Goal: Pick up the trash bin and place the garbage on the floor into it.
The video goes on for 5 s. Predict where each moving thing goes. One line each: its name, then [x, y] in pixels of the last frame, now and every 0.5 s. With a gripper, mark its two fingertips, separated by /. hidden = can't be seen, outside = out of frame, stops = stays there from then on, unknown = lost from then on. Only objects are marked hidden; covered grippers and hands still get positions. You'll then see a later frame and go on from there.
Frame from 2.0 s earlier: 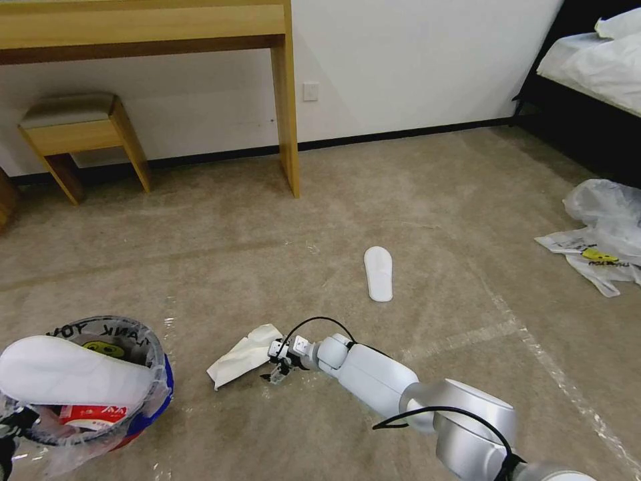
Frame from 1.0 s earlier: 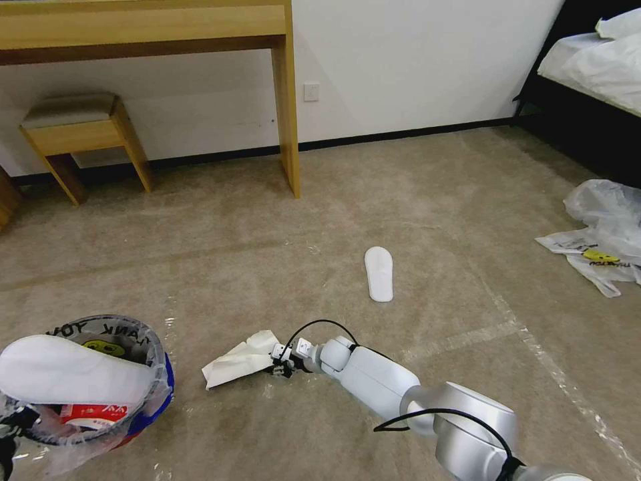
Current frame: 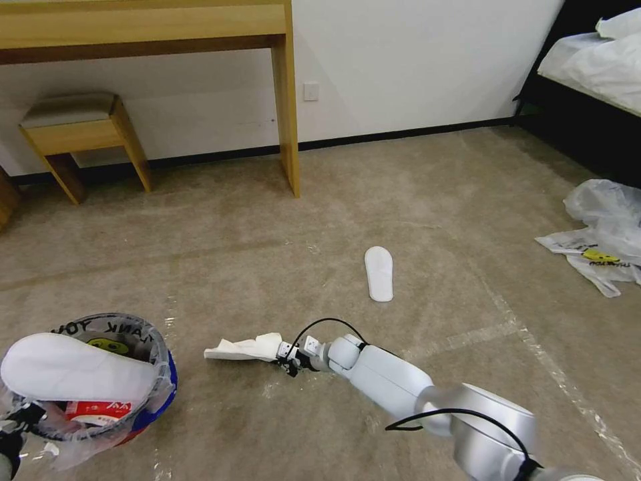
trash bin with plastic liner: [93, 381] [100, 376] [109, 371] [117, 367] [118, 366] [117, 366] [129, 353] [135, 347] [140, 341] [145, 335] [146, 339]
white paper towel: [246, 349] [235, 258] [190, 197] [136, 152] [108, 216] [110, 281] [108, 265] [110, 278] [111, 291] [112, 304] [119, 307]
white slipper: [77, 371] [86, 364] [96, 360] [104, 356] [106, 355] [104, 354] [115, 343] [120, 336] [125, 329] [130, 323] [132, 326]
red paper cup: [98, 411] [106, 405] [114, 401] [121, 397] [122, 395] [120, 394] [132, 383] [137, 376] [141, 369] stops
robot's left gripper: [35, 392]/[36, 392] [45, 386]/[46, 385] [53, 379]/[54, 379] [64, 374]/[65, 373] [65, 372]/[66, 372] [64, 371]/[64, 371] [77, 357]/[78, 357] [85, 342]/[85, 342] [91, 333]/[92, 332] [96, 332]/[97, 331] [96, 333]/[97, 332]
robot's right gripper: [273, 358]/[273, 358] [259, 281]/[259, 281] [249, 196]/[248, 196] [173, 209]/[173, 209] [155, 277]/[155, 277] [155, 325]/[154, 325] [155, 309]/[155, 309] [139, 317]/[139, 317] [146, 335]/[146, 336] [159, 338]/[159, 338] [163, 342]/[163, 343]

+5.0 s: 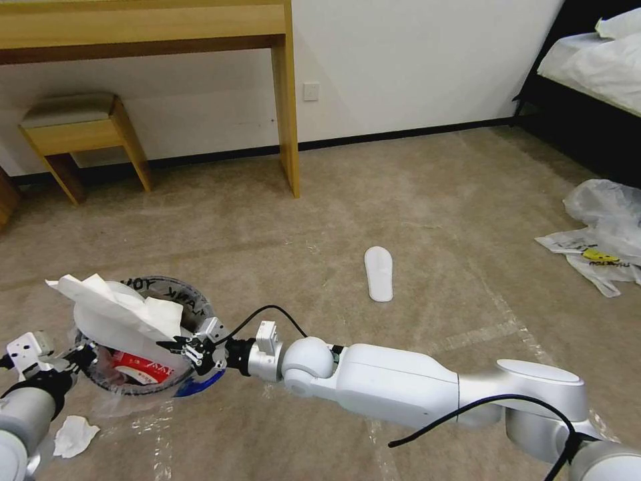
white paper towel: [119, 307] [122, 308] [134, 309] [128, 315] [121, 321] [120, 325] [120, 325] [118, 322] [117, 321] [118, 319] [120, 315]
robot's right gripper: [163, 342]/[163, 343] [167, 344]/[167, 344] [173, 346]/[172, 346] [176, 351]/[175, 351] [178, 344]/[168, 359] [185, 334]/[162, 371] [186, 328]/[162, 365] [180, 314]/[154, 349] [175, 311]/[148, 346] [173, 316]/[152, 343] [175, 303]/[150, 338]

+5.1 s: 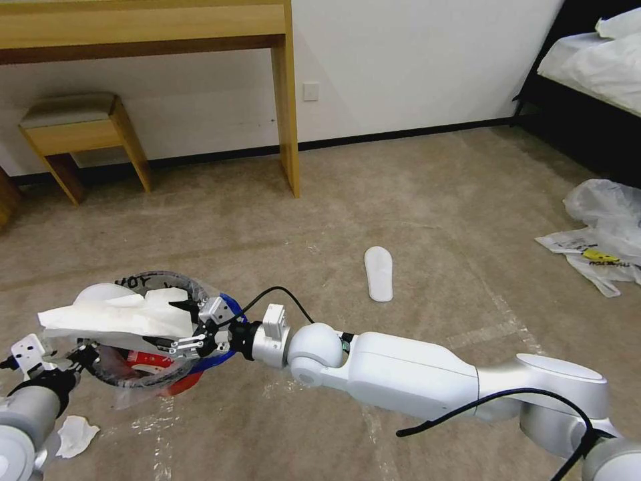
robot's right gripper: [175, 302]/[149, 337] [175, 293]/[149, 328] [191, 256]/[163, 286] [276, 191]/[242, 213] [426, 140]/[386, 146] [546, 178]/[495, 173] [552, 204]/[500, 199] [547, 218]/[495, 211] [538, 215]/[487, 209] stops

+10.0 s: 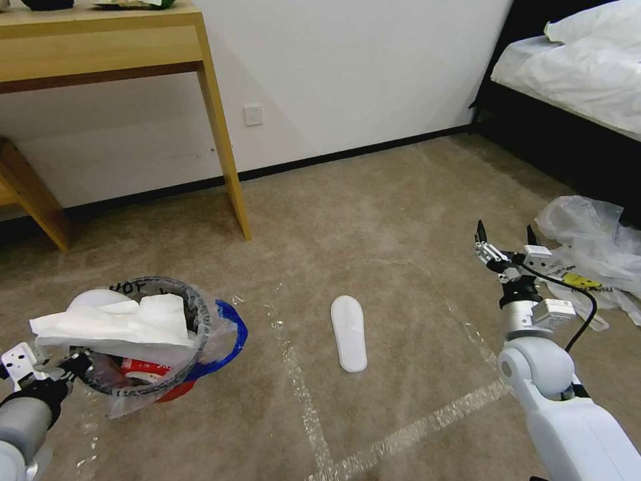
robot's right gripper: [532, 228]/[483, 222] [530, 228]/[482, 222] [530, 229]/[481, 223] [529, 229]/[480, 223] [525, 228]/[477, 223] [521, 227]/[473, 222] [517, 224]/[469, 221] [517, 226]/[469, 222] [516, 226]/[468, 223] [499, 223]/[452, 221] [413, 270]/[376, 268]

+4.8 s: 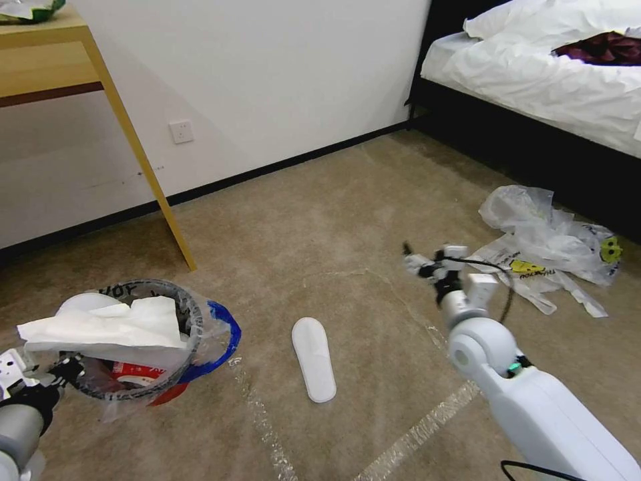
trash bin with plastic liner: [140, 343] [146, 342] [141, 346] [137, 347] [133, 349] [130, 352] stops
white paper towel: [106, 325] [114, 324] [110, 328] [105, 330] [101, 332] [98, 334] stops
white slipper: [118, 331] [126, 330] [122, 334] [117, 336] [113, 339] [110, 341] stops
red paper cup: [137, 374] [145, 372] [140, 376] [136, 378] [132, 380] [129, 382] stops
robot's left gripper: [82, 346]/[83, 345] [90, 344]/[91, 343] [86, 348]/[87, 348] [78, 351]/[79, 351] [76, 355]/[77, 354] [72, 357]/[73, 356] stops
robot's right gripper: [439, 249]/[400, 247] [383, 286]/[348, 289] [363, 327]/[330, 336] [343, 342]/[310, 352] [330, 330]/[298, 340] [332, 332]/[301, 341] [332, 337]/[302, 346] [326, 338]/[297, 348] stops

